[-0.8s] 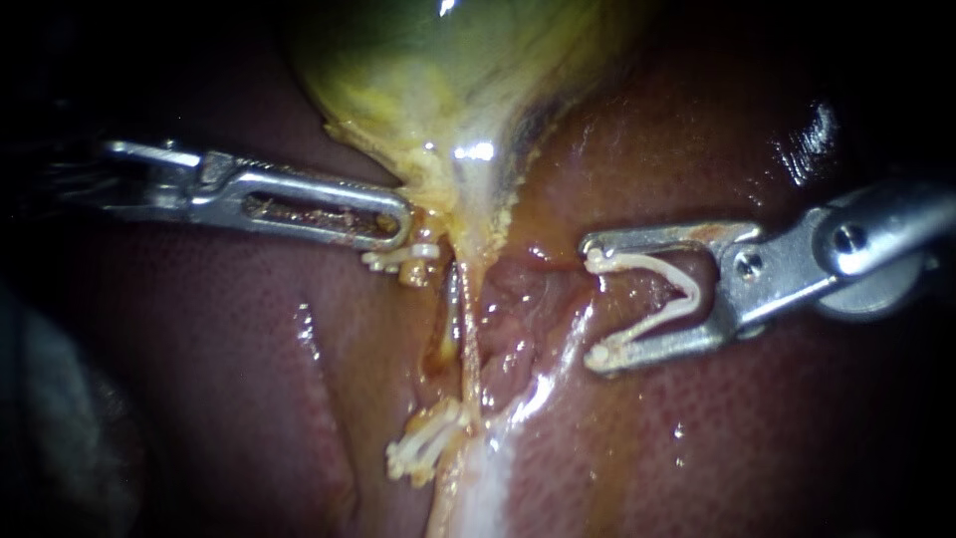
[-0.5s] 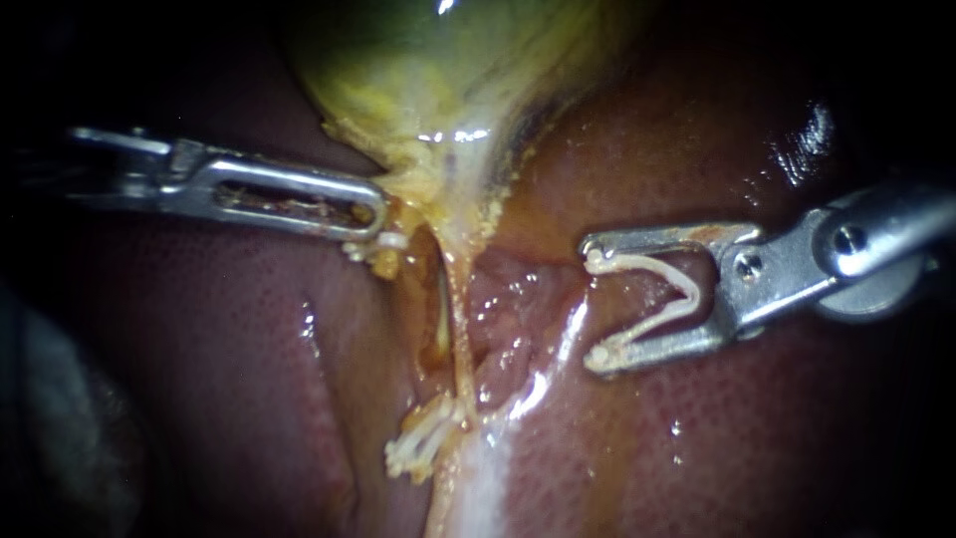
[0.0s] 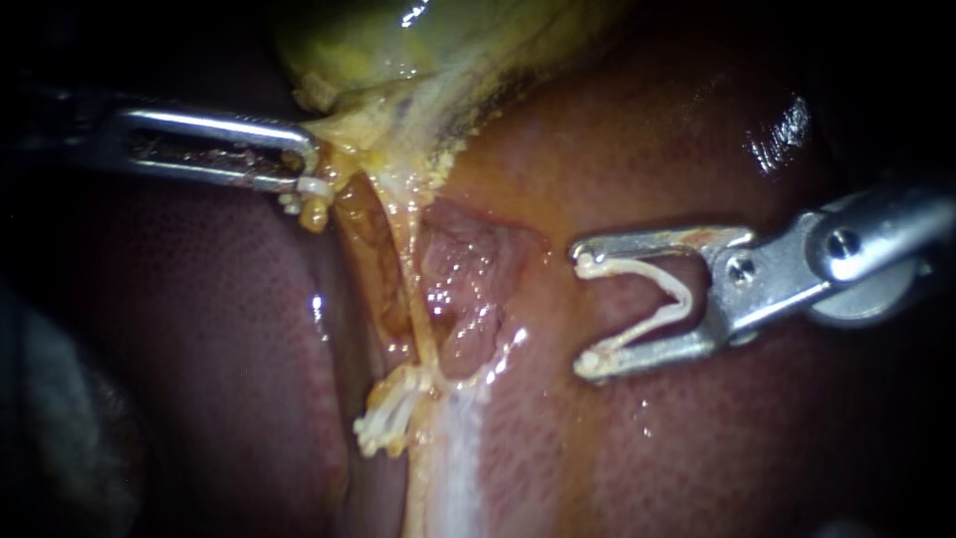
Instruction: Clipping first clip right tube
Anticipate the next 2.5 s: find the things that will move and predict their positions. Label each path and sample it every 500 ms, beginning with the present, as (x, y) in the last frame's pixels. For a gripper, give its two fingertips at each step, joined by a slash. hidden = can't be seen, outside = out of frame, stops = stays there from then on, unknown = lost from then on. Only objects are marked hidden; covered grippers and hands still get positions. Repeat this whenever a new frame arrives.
white surgical clip: (635, 309) (548, 323) (483, 339) (423, 368) (406, 392) (395, 380)
right gripper: (574, 251)/(578, 371) (496, 271)/(488, 381) (435, 290)/(420, 392) (373, 323)/(359, 421) (348, 357)/(341, 446) (338, 364)/(335, 399)

